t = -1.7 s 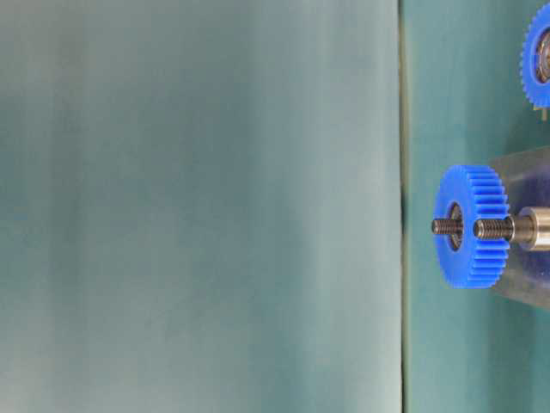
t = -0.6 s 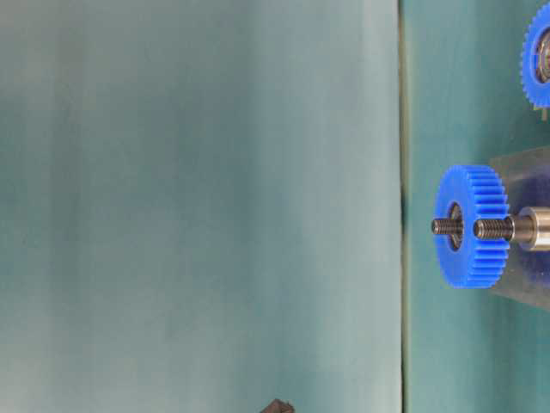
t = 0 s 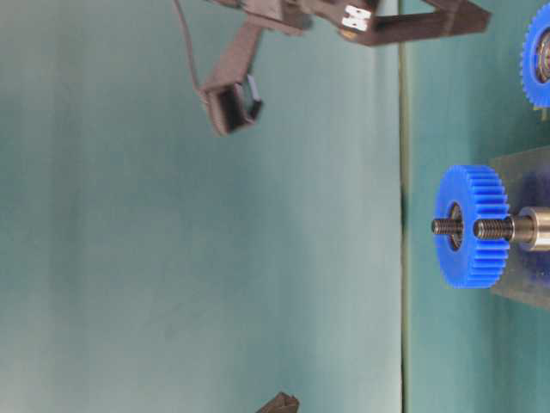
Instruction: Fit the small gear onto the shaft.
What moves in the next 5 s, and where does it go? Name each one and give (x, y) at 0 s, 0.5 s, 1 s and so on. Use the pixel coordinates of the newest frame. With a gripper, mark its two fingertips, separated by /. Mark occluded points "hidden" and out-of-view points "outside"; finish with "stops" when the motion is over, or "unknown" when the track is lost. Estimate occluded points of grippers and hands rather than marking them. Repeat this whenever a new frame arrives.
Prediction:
small blue gear: (541, 56) (542, 56) (543, 56) (531, 78) (500, 132) (469, 187) (471, 227) (479, 227) (485, 228) (498, 229) (498, 228)
robot's right gripper: (488, 21)/(469, 15) (532, 53)/(498, 39) (547, 56)/(510, 41) (548, 52)/(525, 44) (495, 70)/(483, 64) (416, 173)/(409, 163) (453, 219)/(442, 207) (456, 216)/(445, 204) (460, 215)/(440, 191) (404, 249)/(398, 236) (443, 242)/(443, 242)

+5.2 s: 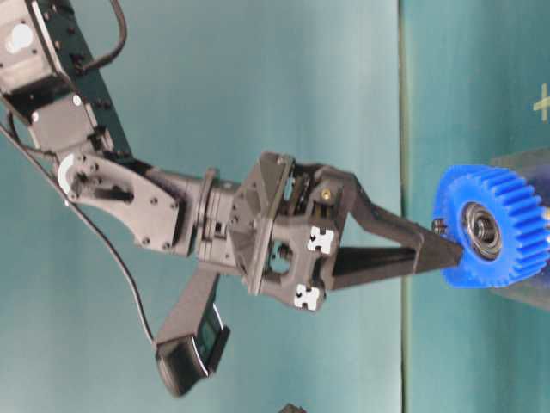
robot's right gripper: (445, 235)/(445, 235) (475, 144)/(475, 144) (434, 217)/(434, 217) (459, 209)/(459, 209) (472, 129)/(472, 129) (444, 237)/(444, 237) (474, 153)/(474, 153) (430, 199)/(430, 199) (458, 214)/(458, 214) (499, 84)/(499, 84) (386, 115)/(386, 115)

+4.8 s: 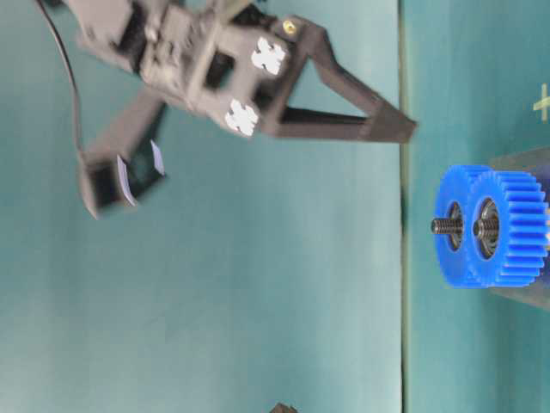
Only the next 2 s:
robot's right gripper: (404, 123)/(404, 123) (368, 78)/(368, 78) (335, 78)/(335, 78) (353, 64)/(353, 64) (371, 61)/(371, 61)

